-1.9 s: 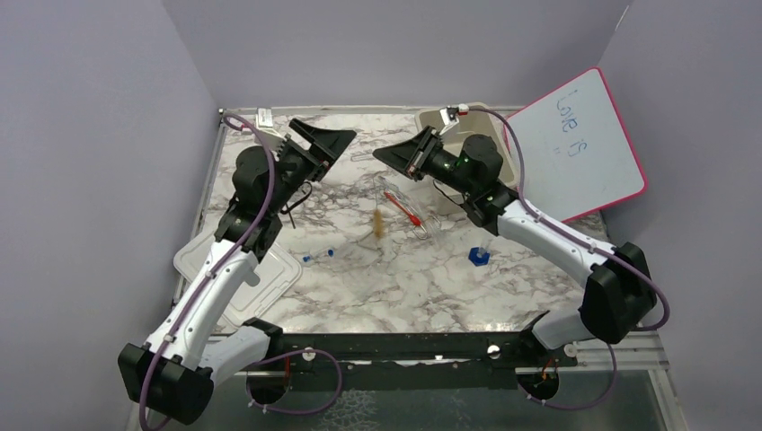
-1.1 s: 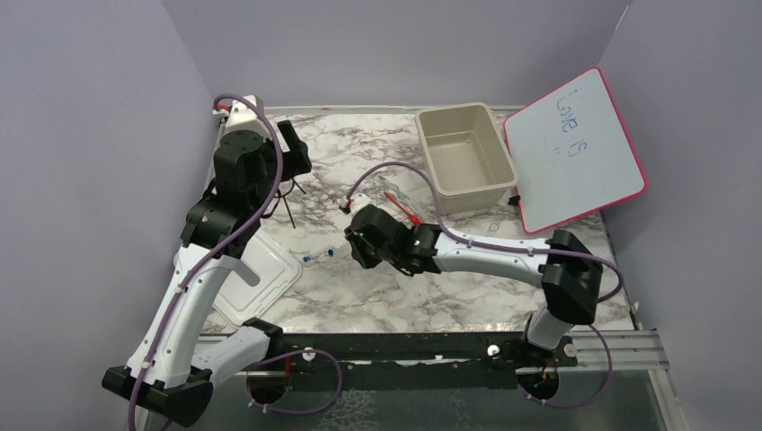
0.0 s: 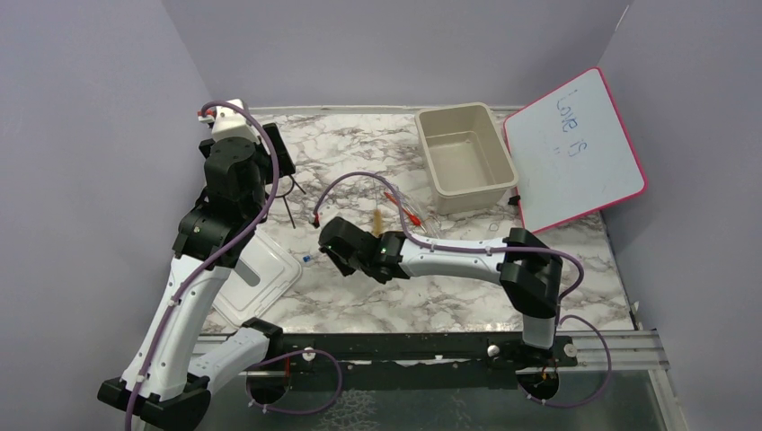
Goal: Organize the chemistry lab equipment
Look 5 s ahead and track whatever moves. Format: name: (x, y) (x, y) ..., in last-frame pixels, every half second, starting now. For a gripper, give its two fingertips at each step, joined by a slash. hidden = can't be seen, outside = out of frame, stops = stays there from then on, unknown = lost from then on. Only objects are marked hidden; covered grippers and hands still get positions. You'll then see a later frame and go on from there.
blue-capped test tube: (316, 255) (316, 255) (316, 255) (316, 255) (316, 255) (316, 255) (316, 255) (317, 256) (317, 255) (319, 245) (339, 202)
robot's left gripper: (243, 154)/(280, 144) (242, 154)/(281, 145) (242, 155)/(281, 145) (246, 158)/(284, 148) (289, 209)/(308, 205) (309, 235)/(325, 234) (317, 247)/(325, 247) (315, 252)/(328, 252) (318, 250)/(321, 250) (318, 244)/(321, 244) (338, 189)/(341, 189)
robot's right gripper: (336, 260)/(339, 257) (335, 261)/(338, 258) (335, 264)/(340, 260) (330, 266)/(347, 251) (362, 245)/(379, 237) (378, 241)/(394, 235) (383, 242)/(399, 237) (383, 241)/(399, 235) (383, 241)/(399, 235) (383, 240)/(398, 234) (355, 225)/(372, 219)

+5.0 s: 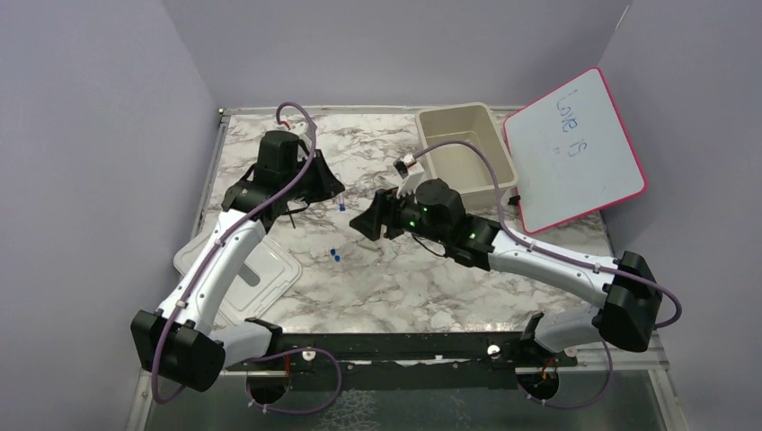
blue-capped test tube: (341, 199) (347, 199) (354, 202) (363, 209) (369, 211) (370, 182) (371, 155) (369, 153) (369, 154) hidden hidden
robot's left gripper: (341, 188)/(344, 187) (356, 189)/(358, 188) (349, 194)/(366, 187) (365, 205)/(372, 203) (368, 211)/(369, 211) (364, 175)/(366, 176) (360, 148)/(361, 148) (358, 146)/(359, 147) (349, 149)/(358, 148) (300, 158)/(327, 152) (282, 166)/(313, 159)
robot's right gripper: (352, 221)/(368, 215) (344, 205)/(354, 204) (354, 207)/(357, 205) (365, 220)/(367, 216) (364, 227)/(371, 211) (384, 188)/(395, 184) (373, 162)/(370, 171) (373, 149)/(370, 153) (373, 154)/(372, 155) (378, 204)/(381, 204) (360, 254)/(364, 251)

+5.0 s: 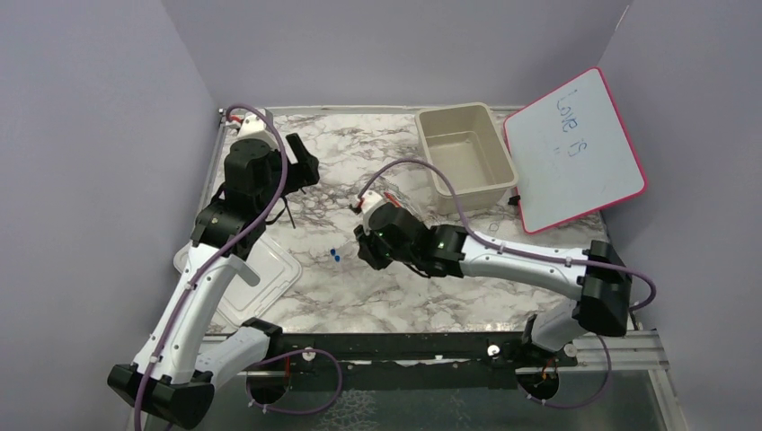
robot's left gripper: (284, 166)/(315, 159) (254, 167)/(288, 159) (251, 170)/(285, 161) (252, 174)/(286, 165) (248, 174)/(283, 165) (248, 175)/(283, 166) (248, 176)/(283, 167) (286, 191)/(318, 185) (308, 197)/(336, 191) (317, 194)/(344, 190) (317, 193)/(344, 190)
robot's right gripper: (362, 251)/(365, 249) (348, 262)/(351, 259) (345, 264)/(348, 261) (343, 266)/(346, 263) (342, 268)/(346, 264) (339, 273)/(350, 264) (337, 262)/(352, 251) (375, 225)/(390, 220) (376, 204)/(388, 202) (372, 198)/(377, 197) (374, 202)/(380, 201)

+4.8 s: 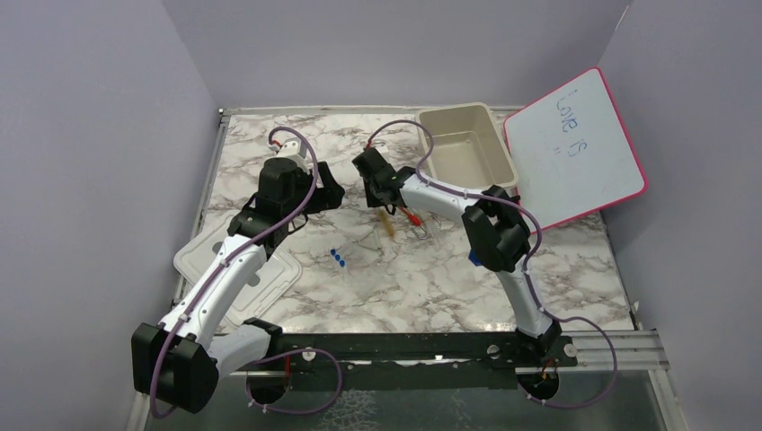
brown test tube brush: (383, 217) (387, 217) (399, 187) (442, 155) (450, 167) (441, 176) (439, 178) hidden (439, 179) (439, 179) hidden
graduated cylinder with blue base: (485, 243) (485, 243) (485, 243) (485, 243) (485, 243) (485, 243) (485, 243) (485, 243) (485, 243) (485, 243) (462, 220)
robot's left gripper: (317, 193)/(344, 190) (317, 194)/(344, 190) (317, 193)/(343, 190) (317, 192)/(343, 189) (321, 192)/(347, 190) (323, 193)/(351, 192) (343, 187)/(371, 194) (431, 208)/(454, 223) (474, 221)/(494, 240) (490, 229)/(498, 237) (482, 210)/(487, 215)
robot's right gripper: (373, 200)/(378, 199) (378, 202)/(378, 202) (384, 176)/(384, 176) (455, 117)/(455, 117) (443, 159)/(443, 159) (439, 150)/(449, 149) (480, 148)/(492, 150) (511, 162)/(525, 169) (520, 160)/(533, 167) (521, 161)/(535, 168) (499, 167)/(513, 171)

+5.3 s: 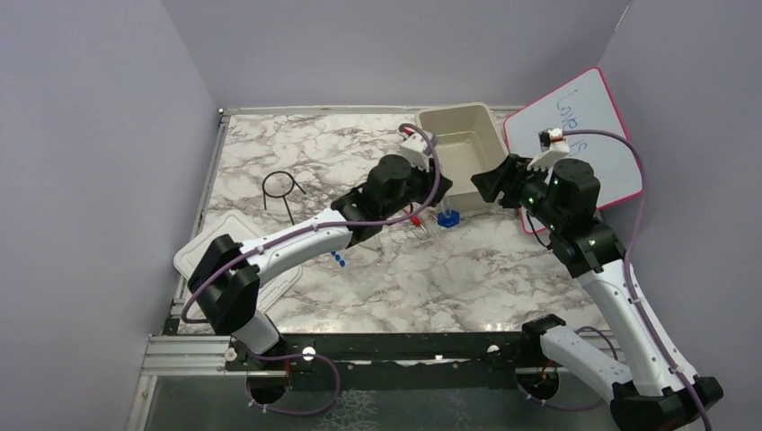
graduated cylinder with blue base: (445, 202) (429, 201) (430, 204) (430, 191) (449, 142) (450, 162) (447, 174) (449, 176) hidden hidden hidden
robot's left gripper: (446, 180)/(453, 183) (424, 175)/(429, 175) (426, 176)/(431, 177) (405, 168)/(428, 166) (353, 150)/(385, 154) (339, 179)/(372, 185) (339, 187)/(371, 193) (338, 186)/(370, 193) (312, 177)/(348, 179) (303, 175)/(339, 175) (307, 176)/(342, 177)
robot's right gripper: (474, 176)/(493, 177) (435, 193)/(447, 186) (423, 199)/(425, 197) (427, 186)/(430, 184) (443, 138)/(448, 138) (443, 165)/(448, 165) (436, 173)/(442, 172) (437, 165)/(452, 164) (400, 163)/(414, 157) (381, 213)/(391, 206) (378, 209)/(385, 205)

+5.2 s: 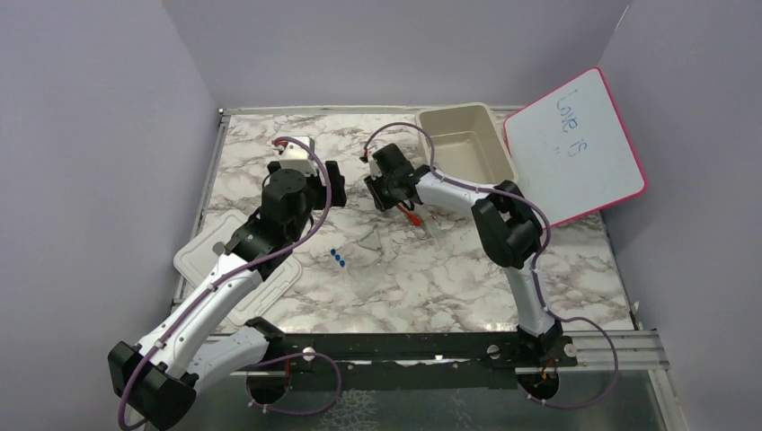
metal wire test tube clamp: hidden hidden (390, 151) (433, 112) (462, 138) (454, 166) hidden hidden hidden hidden (452, 174)
robot's right gripper: (377, 207)/(382, 203) (375, 199)/(376, 198) (379, 155)/(379, 154) (450, 116)/(451, 116) (458, 155)/(458, 155) (452, 175)/(453, 175) (446, 174)/(455, 173) (437, 150)/(449, 148) (402, 192)/(414, 186) (419, 212)/(427, 207) (422, 211)/(423, 210)

